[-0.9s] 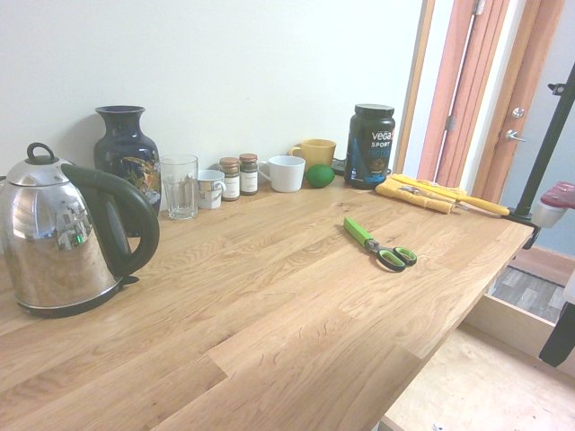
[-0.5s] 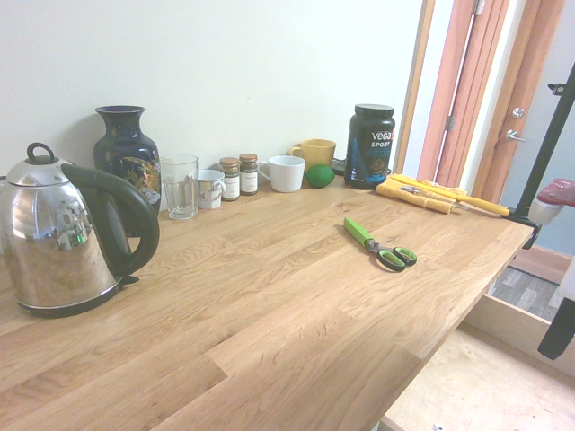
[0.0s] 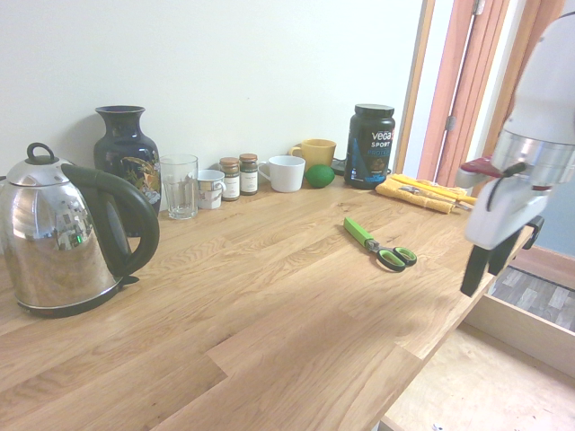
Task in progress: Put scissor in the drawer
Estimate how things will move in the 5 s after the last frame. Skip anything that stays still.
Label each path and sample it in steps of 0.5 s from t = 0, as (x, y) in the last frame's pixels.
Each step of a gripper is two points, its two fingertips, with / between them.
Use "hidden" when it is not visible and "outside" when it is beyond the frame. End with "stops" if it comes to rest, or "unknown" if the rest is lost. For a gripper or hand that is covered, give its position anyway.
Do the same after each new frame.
green and black scissors: (381, 246) (381, 246) (381, 246) (381, 246) (381, 246) (380, 247) (381, 248) (414, 232) (446, 215) (519, 252) (556, 323)
white robot gripper with black fingers: (467, 294)/(493, 273) (395, 255)/(424, 240) (381, 257)/(411, 242) (367, 258)/(397, 245) (359, 259)/(387, 247) (365, 255)/(382, 247) (368, 253)/(378, 249) (399, 237)/(410, 232) (430, 221)/(441, 214) (512, 258)/(523, 252) (558, 332)/(568, 325)

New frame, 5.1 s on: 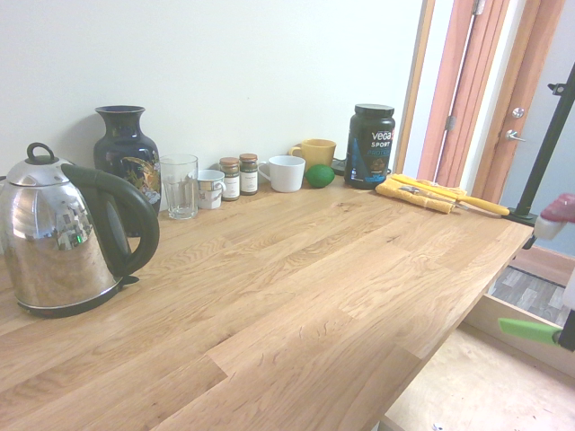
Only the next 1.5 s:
green and black scissors: (561, 338) (536, 408) (516, 410) (495, 413)
white robot gripper with black fingers: (565, 348)/(573, 340) (535, 418)/(543, 412) (517, 419)/(528, 409) (499, 420)/(512, 406)

